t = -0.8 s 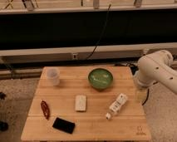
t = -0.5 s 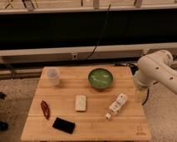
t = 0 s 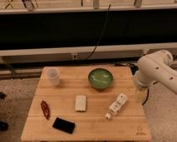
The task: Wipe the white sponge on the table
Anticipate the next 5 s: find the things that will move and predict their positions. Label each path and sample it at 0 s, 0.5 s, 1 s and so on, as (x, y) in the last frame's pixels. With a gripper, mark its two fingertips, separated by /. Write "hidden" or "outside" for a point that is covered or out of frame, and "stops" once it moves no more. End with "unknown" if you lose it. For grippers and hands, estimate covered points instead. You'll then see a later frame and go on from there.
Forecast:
robot's right gripper: (137, 102)/(132, 82) (137, 102)/(132, 82) (134, 102)/(128, 82) (125, 100)/(118, 82) (116, 100)/(107, 82) (111, 101)/(101, 85) (106, 102)/(95, 87) (102, 103)/(90, 89) (98, 104)/(85, 92) (95, 103)/(81, 93) (93, 103)/(79, 95)

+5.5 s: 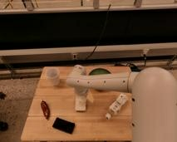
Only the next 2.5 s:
white sponge: (81, 103) (80, 103) (79, 103) (78, 103) (77, 105) (77, 105)
robot's right gripper: (92, 103)/(76, 96) (88, 102)/(76, 98) (80, 99)/(78, 99) (78, 99)/(77, 99) (80, 101)/(78, 100) (79, 102)/(77, 102)

